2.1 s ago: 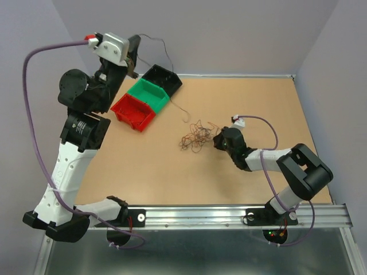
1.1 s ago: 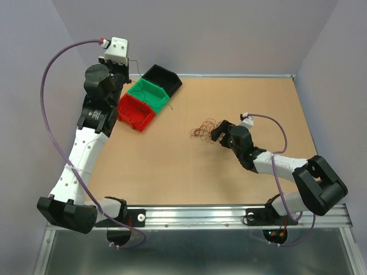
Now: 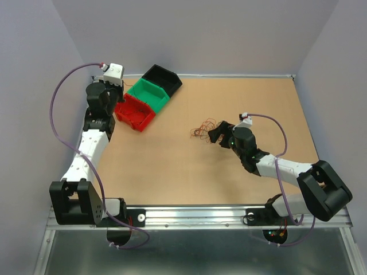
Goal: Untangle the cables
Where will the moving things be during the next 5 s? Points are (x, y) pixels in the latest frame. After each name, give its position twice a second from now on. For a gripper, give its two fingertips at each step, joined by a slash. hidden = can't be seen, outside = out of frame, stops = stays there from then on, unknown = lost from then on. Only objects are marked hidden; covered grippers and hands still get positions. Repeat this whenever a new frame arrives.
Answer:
tangle of orange and dark cables: (206, 131) (206, 131) (206, 131) (206, 131) (206, 131) (206, 131) (206, 131) (206, 131) (206, 131) (202, 129) (198, 131)
thin brown cable: (131, 95) (132, 89) (134, 84) (133, 100) (134, 107) (134, 112) stops
thin black cable: (206, 131) (206, 131) (206, 131) (206, 131) (206, 131) (206, 131) (206, 131) (206, 131) (206, 131) (202, 129) (198, 131)
robot's left gripper: (120, 82)/(120, 82) (112, 65)/(112, 65) (112, 59)/(112, 59) (128, 80)/(128, 80) (129, 86)/(129, 86) (122, 102)/(122, 102) (132, 107)/(132, 107) (123, 102)/(135, 107) (118, 95)/(138, 102) (169, 123)/(178, 139) (172, 122)/(180, 138)
robot's right gripper: (209, 131)/(222, 135) (208, 131)/(221, 134) (207, 132)/(220, 135) (206, 132)/(219, 135) (206, 133)/(219, 136) (205, 134)/(218, 136) (204, 134)/(217, 137) (209, 133)/(223, 137) (214, 134)/(227, 140) (204, 142)/(207, 143) (195, 148)/(197, 147)

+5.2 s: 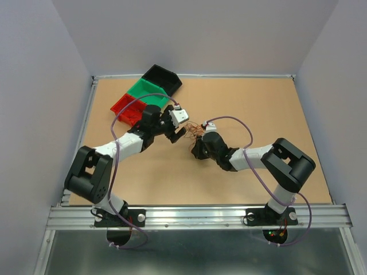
tangle of orange and dark cables: (196, 132) (196, 132) (196, 132) (196, 132) (196, 132) (197, 132) (197, 133) (197, 133) (195, 135) (193, 136) (191, 137)
thin black cable: (196, 132) (196, 132) (196, 132) (196, 132) (196, 132) (197, 132) (197, 133) (197, 133) (195, 135) (193, 136) (191, 137)
robot's left gripper: (177, 119)/(185, 133) (179, 127)/(184, 142) (181, 129)/(185, 142) (183, 128)/(186, 137) (185, 131)/(185, 131) (180, 127)/(184, 138) (180, 127)/(184, 142) (173, 124)/(179, 137) (173, 124)/(178, 139) (177, 127)/(180, 142) (181, 136)/(181, 136)
robot's right gripper: (192, 150)/(194, 149) (190, 149)/(193, 149) (189, 149)/(191, 148) (190, 149)/(192, 149) (192, 149)/(194, 149) (192, 144)/(194, 144) (195, 134)/(206, 132) (195, 144)/(208, 144) (198, 139)/(198, 139) (196, 136)/(196, 136) (194, 138)/(194, 138)

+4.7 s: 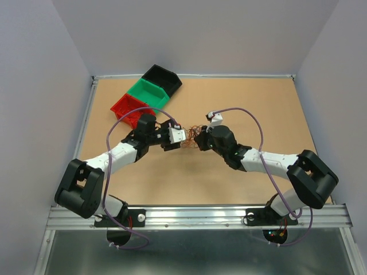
tangle of orange and dark cables: (192, 136) (190, 138) (194, 138) (199, 133) (201, 132) (207, 133) (217, 130) (194, 137) (171, 144) stops
thin black cable: (192, 136) (190, 138) (193, 133) (194, 121) (182, 104) (173, 94) (171, 88) (153, 94) (144, 102) (154, 101) (148, 90)
robot's left gripper: (178, 128)/(181, 142) (180, 137)/(180, 137) (185, 127)/(185, 127) (179, 97)/(179, 97) (136, 59)/(136, 59) (113, 46)/(113, 46) (107, 44)/(107, 44) (76, 46)/(76, 46) (128, 63)/(128, 63) (139, 59)/(139, 59) (134, 49)/(134, 49)
robot's right gripper: (195, 137)/(195, 137) (195, 138)/(195, 138) (200, 139)/(204, 139) (206, 130)/(206, 130) (216, 131)/(229, 137) (223, 130)/(236, 139) (241, 126)/(253, 137) (259, 124)/(268, 137) (224, 127)/(239, 130) (182, 158)/(191, 144) (156, 142)/(165, 128)

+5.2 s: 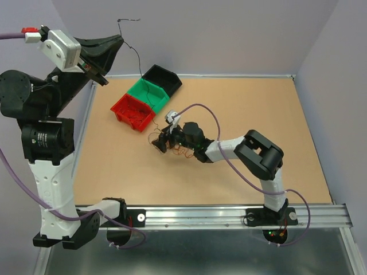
tangle of orange and dark cables: (172, 144) (194, 142) (217, 141) stops
thin black cable: (146, 86) (145, 88) (144, 90) (125, 65) (130, 88) (126, 85) (130, 95) (131, 102) (132, 108) (131, 111) (128, 109)
robot's left gripper: (121, 35)/(121, 35) (78, 20)/(78, 20) (113, 41)/(113, 41) (110, 43)/(110, 43) (106, 53)/(106, 53) (102, 52)/(102, 52) (106, 64)/(106, 64) (125, 84)/(125, 84) (119, 97)/(119, 97) (117, 102)/(117, 102) (127, 111)/(127, 111)
robot's right gripper: (151, 142)/(160, 131) (196, 130)/(196, 130) (203, 124)/(220, 127) (204, 124)/(220, 127) (202, 125)/(218, 128) (202, 125)/(217, 127) stops

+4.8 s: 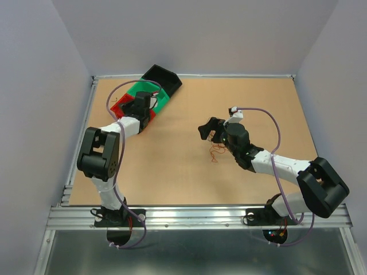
robot's left gripper: (119, 105)/(119, 105) (137, 110)/(137, 110) (132, 116)/(132, 116) (133, 108)/(136, 113) (126, 94)/(132, 102) (134, 103)/(143, 118) (142, 113)/(148, 126) (142, 114)/(146, 122) (136, 109)/(142, 119) (137, 110)/(145, 124) (142, 118)/(147, 128)

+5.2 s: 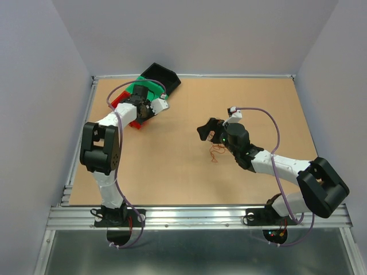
red plastic bin: (131, 111) (131, 111) (130, 111) (129, 111) (129, 111) (129, 111) (131, 114) (138, 129) (140, 133) stops
green plastic bin: (147, 93) (147, 93) (146, 94) (146, 95) (146, 95) (146, 95) (148, 97) (153, 109) (155, 113) stops
black plastic bin: (161, 78) (161, 78) (161, 80) (161, 80) (161, 80) (161, 80) (162, 82) (165, 93) (168, 96) stops
tangle of orange and dark cables: (217, 141) (217, 141) (217, 141) (217, 141) (217, 141) (217, 141) (217, 141) (217, 141) (216, 140) (208, 143) (196, 148)
thin brown cable: hidden (131, 111) (130, 111) hidden (130, 112) (130, 112) (132, 115) (138, 130) (139, 134) stops
thin black cable: hidden (132, 112) (130, 112) hidden (130, 112) (130, 112) (132, 115) (138, 130) (139, 134) stops
robot's left gripper: (143, 120)/(143, 120) (132, 108)/(132, 108) (132, 116)/(132, 116) (125, 109)/(135, 117) (118, 98)/(133, 108) (105, 86)/(120, 94) (120, 104)/(124, 106) (126, 122)/(128, 123) (114, 108)/(130, 117) (108, 92)/(132, 103) (142, 119)/(154, 135)
robot's right gripper: (198, 127)/(214, 128) (198, 127)/(214, 128) (198, 128)/(213, 128) (198, 128)/(213, 128) (198, 128)/(213, 128) (198, 128)/(213, 128) (198, 128)/(213, 128) (198, 128)/(213, 128) (208, 130)/(224, 133) (201, 134)/(201, 134) (179, 142)/(179, 142)

